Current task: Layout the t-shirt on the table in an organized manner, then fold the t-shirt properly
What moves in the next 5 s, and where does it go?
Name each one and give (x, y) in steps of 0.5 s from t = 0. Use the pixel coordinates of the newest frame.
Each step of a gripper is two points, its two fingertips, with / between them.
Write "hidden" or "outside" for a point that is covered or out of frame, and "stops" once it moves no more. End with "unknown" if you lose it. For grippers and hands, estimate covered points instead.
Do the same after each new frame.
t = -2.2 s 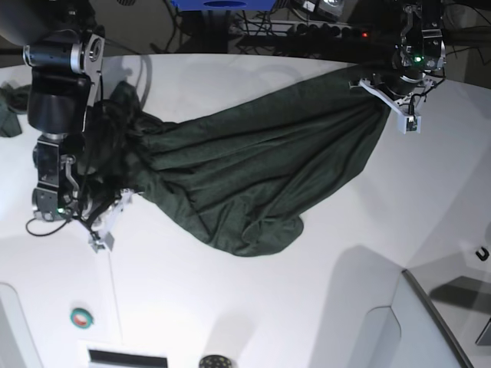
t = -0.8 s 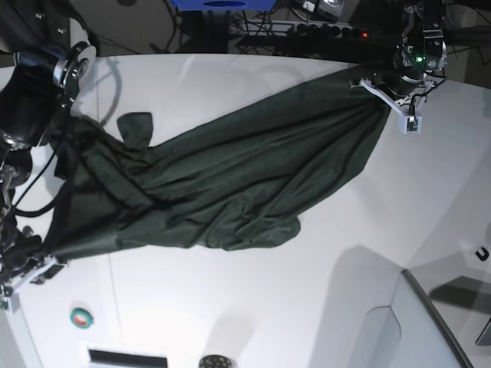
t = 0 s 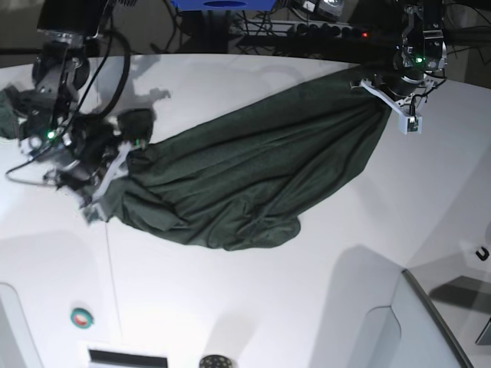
dark green t-shirt: (224, 163) (224, 163) (224, 163) (224, 163) (224, 163) (222, 165) (222, 169) (225, 173) stops
robot's left gripper: (380, 105)/(380, 105) (380, 104)/(380, 104) (380, 103)/(380, 103) (380, 103)/(380, 103) (380, 103)/(380, 103) (380, 103)/(380, 103) (380, 103)/(380, 103) (380, 102)/(380, 102) (377, 93)/(377, 93) (365, 112)/(365, 112) (393, 132)/(393, 132)
robot's right gripper: (137, 177)/(117, 183) (114, 240)/(94, 239) (102, 226)/(101, 226) (103, 235)/(83, 233) (103, 222)/(102, 222) (78, 275)/(76, 275) (72, 329)/(71, 329) (156, 343)/(150, 344) (115, 281)/(91, 284) (85, 205)/(85, 205) (69, 217)/(69, 217)

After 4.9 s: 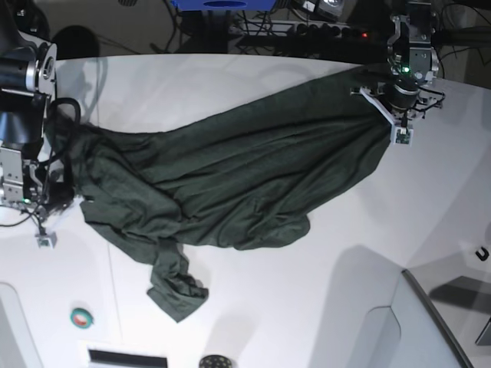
robot's left gripper: (385, 119)/(385, 119) (396, 157)/(396, 157) (378, 117)/(378, 117) (397, 113)/(397, 113) (406, 110)/(406, 110) (399, 102)/(399, 102) (400, 112)/(400, 112) (400, 107)/(399, 107) (400, 103)/(400, 103) (398, 102)/(398, 102) (420, 114)/(420, 114)
robot's right gripper: (70, 211)/(70, 211) (61, 237)/(61, 237) (103, 214)/(101, 214) (118, 200)/(118, 200) (82, 226)/(82, 226) (71, 261)/(71, 261) (108, 180)/(82, 181) (118, 181)/(100, 181) (86, 215)/(85, 215) (100, 265)/(77, 266) (121, 166)/(96, 170)

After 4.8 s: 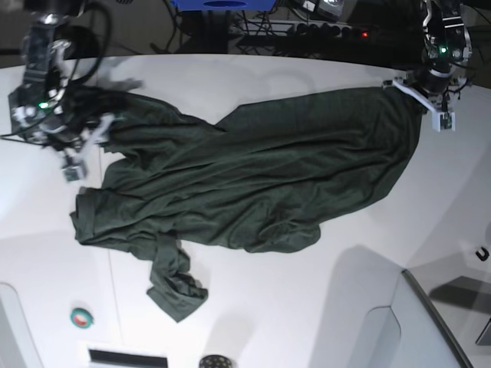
dark green t-shirt: (226, 170) (224, 168) (220, 165) (219, 164) (218, 164) stops
robot's left gripper: (418, 111)/(418, 111) (419, 114)/(419, 114) (420, 115)/(420, 115) (419, 101)/(419, 101) (417, 102)/(417, 102) (418, 102)/(418, 102) (418, 103)/(418, 103) (457, 103)/(457, 103) (461, 92)/(444, 98) (460, 92)/(443, 98) (448, 75)/(423, 85)
robot's right gripper: (114, 153)/(95, 156) (125, 147)/(107, 150) (101, 105)/(99, 106) (94, 169)/(68, 171) (94, 179)/(93, 179) (107, 160)/(106, 160) (93, 125)/(93, 125) (62, 159)/(37, 145) (67, 165)/(46, 153) (113, 154)/(96, 149) (109, 143)/(108, 143)

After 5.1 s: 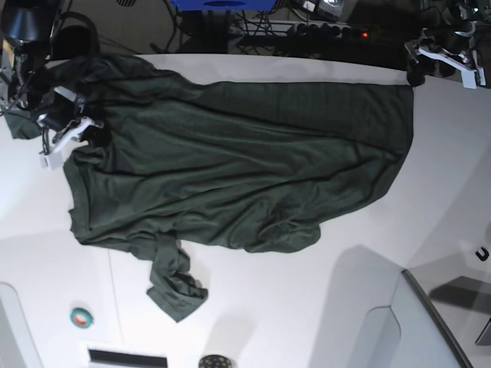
dark green t-shirt: (215, 163) (215, 163) (215, 163) (214, 162) (213, 162) (197, 192) (195, 250) (215, 296) (229, 223) (229, 220) (229, 216)
robot's left gripper: (441, 75)/(414, 83) (439, 90)/(413, 99) (416, 103)/(389, 110) (375, 112)/(374, 112) (411, 113)/(409, 113) (382, 140)/(381, 140) outside (416, 272)/(415, 272) (388, 150)/(386, 150) (394, 137)/(393, 137) (407, 125)/(405, 125)
robot's right gripper: (109, 143)/(108, 143) (109, 143)/(108, 143) (109, 143)/(108, 143) (105, 138)/(104, 138) (87, 139)/(86, 139) (77, 163)/(76, 163) outside (38, 288)/(37, 288) (86, 174)/(85, 174) (84, 165)/(83, 165) (81, 154)/(79, 154)

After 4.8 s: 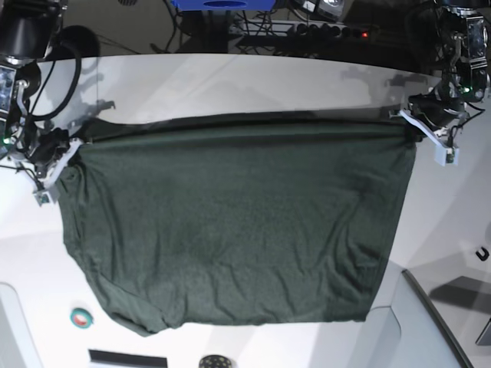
dark green t-shirt: (229, 219) (229, 210) (229, 206) (230, 201) (231, 199) (231, 199) (231, 199) (231, 199) (231, 199) (233, 201) (238, 203)
robot's left gripper: (412, 138)/(410, 138) (407, 124)/(406, 124) (409, 114)/(406, 114) (412, 113)/(394, 114) (421, 139)/(421, 139) (403, 151)/(403, 151) (385, 147)/(385, 147) stops
robot's right gripper: (78, 166)/(77, 166) (82, 150)/(80, 150) (82, 149)/(81, 149) (93, 147)/(78, 149) (80, 118)/(56, 123) (99, 110)/(77, 113) (108, 108)/(99, 109) (91, 116)/(90, 116) (92, 136)/(72, 136) (92, 144)/(90, 144) (172, 205)/(169, 206)

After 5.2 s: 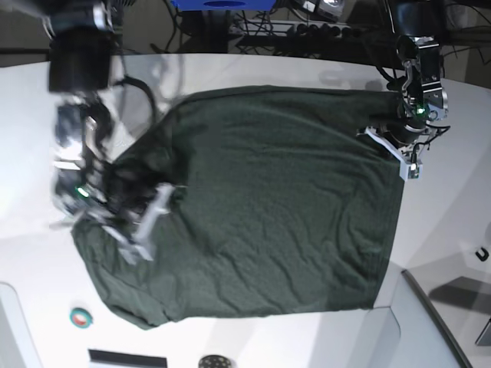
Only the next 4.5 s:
dark green t-shirt: (240, 204) (242, 204) (240, 202) (239, 200) (239, 200) (235, 200) (230, 201) stops
robot's right gripper: (182, 210)/(164, 215) (131, 178)/(114, 178) (117, 169)/(115, 169) (112, 161)/(100, 162) (105, 166)/(92, 163) (78, 148)/(77, 148) (53, 128)/(53, 127) (75, 169)/(56, 165) (80, 164)/(71, 162) (47, 134)/(46, 134)

